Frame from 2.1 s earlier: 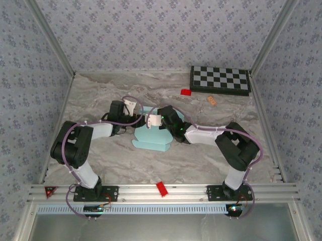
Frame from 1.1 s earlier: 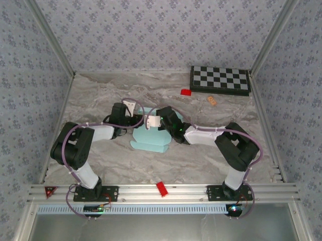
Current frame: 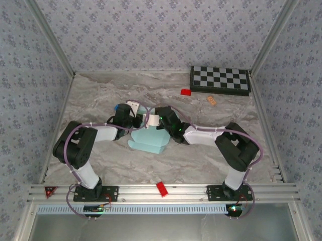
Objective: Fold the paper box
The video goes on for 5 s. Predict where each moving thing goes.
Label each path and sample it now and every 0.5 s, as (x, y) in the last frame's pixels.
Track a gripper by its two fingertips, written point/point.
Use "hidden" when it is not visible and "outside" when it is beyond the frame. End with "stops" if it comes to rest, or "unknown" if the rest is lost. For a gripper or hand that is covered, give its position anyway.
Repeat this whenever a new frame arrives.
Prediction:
robot's left gripper: (140, 116)/(141, 116) (133, 117)/(134, 117) (126, 126)/(127, 126) (128, 130)/(129, 130) (128, 130)/(129, 130) (129, 130)/(130, 129) stops
robot's right gripper: (156, 113)/(156, 110) (155, 110)/(159, 99) (160, 99)/(172, 89) (160, 106)/(166, 103) (159, 106)/(159, 106) (159, 109)/(159, 109) (156, 116)/(156, 116) (156, 113)/(156, 113) (168, 114)/(168, 114) (168, 118)/(168, 118) (167, 119)/(167, 119)

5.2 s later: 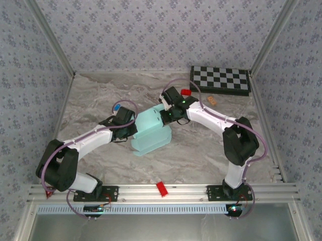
robot's left gripper: (131, 130)/(132, 129) (132, 129)/(133, 129) (133, 129)/(133, 128) (133, 126)/(134, 126) (135, 123)/(136, 123) stops
robot's right gripper: (165, 119)/(165, 119) (160, 118)/(160, 118) (159, 118)/(159, 118) (168, 107)/(169, 107) (184, 104)/(186, 104) (175, 109)/(177, 109) (170, 113)/(171, 112) (166, 117)/(168, 115) (163, 117)/(168, 115) stops

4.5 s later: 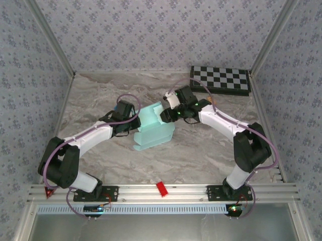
robot's right gripper: (162, 117)/(167, 114) (162, 117)/(167, 114) (162, 117)/(167, 114) (164, 115)/(168, 112) (166, 113)/(170, 111) (168, 113)/(171, 111) (169, 110)/(170, 109) (167, 110)/(169, 109) (167, 112)/(170, 111) (169, 110)/(170, 109) (169, 110)/(171, 109)

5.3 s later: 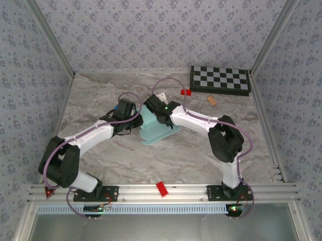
mint green paper box: (157, 123) (154, 124) (154, 125) (155, 125) (157, 122) (159, 119) (160, 116) (158, 115) (160, 115) (161, 116) (161, 119)
robot's left gripper: (139, 120)/(140, 120) (138, 121)/(139, 121) (138, 122)/(138, 122) (138, 122)/(139, 122) (139, 123)/(140, 123) (139, 123)/(140, 122) (140, 122)/(141, 121) (138, 124)/(139, 123) (139, 125)/(139, 124) (140, 126)/(141, 125) (143, 130)/(143, 129)
robot's right gripper: (170, 110)/(171, 110) (167, 112)/(170, 110) (164, 113)/(171, 110) (161, 114)/(172, 110) (165, 108)/(177, 104) (174, 104)/(186, 104) (178, 108)/(189, 109) (174, 120)/(183, 123) (171, 119)/(177, 122) (171, 121)/(173, 122) (175, 123)/(175, 123)

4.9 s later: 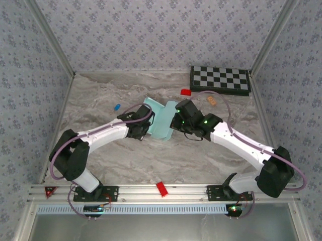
mint green paper box: (161, 119) (162, 120) (165, 121) (169, 124) (172, 126) (172, 126) (173, 126) stops
robot's left gripper: (142, 130)/(143, 129) (142, 135)/(146, 128) (141, 135)/(149, 124) (128, 124)/(139, 115) (123, 120)/(138, 118) (123, 121)/(138, 122) (125, 122)/(140, 124) (127, 121)/(142, 124) (133, 123)/(144, 130) (141, 122)/(148, 131) (146, 118)/(151, 126)
robot's right gripper: (175, 123)/(175, 123) (176, 123)/(176, 123) (179, 121)/(179, 121) (182, 115)/(182, 115) (182, 115)/(182, 115) (181, 113)/(181, 113) (176, 113)/(176, 113) (173, 114)/(173, 106) (184, 107)/(189, 98) (193, 126)/(201, 122) (190, 124)/(198, 121)

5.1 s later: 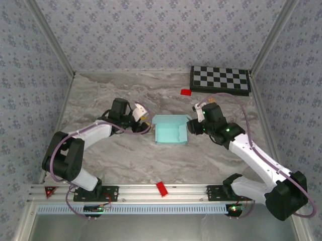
robot's left gripper: (146, 118)/(152, 126) (151, 117)/(154, 122) (153, 119)/(154, 120) (151, 120)/(151, 120) (148, 122)/(148, 122) stops
robot's right gripper: (190, 123)/(198, 121) (191, 120)/(199, 119) (191, 116)/(199, 116) (189, 111)/(197, 111) (191, 120)/(200, 119) (186, 128)/(193, 128) (182, 126)/(189, 126) (180, 124)/(186, 124) stops

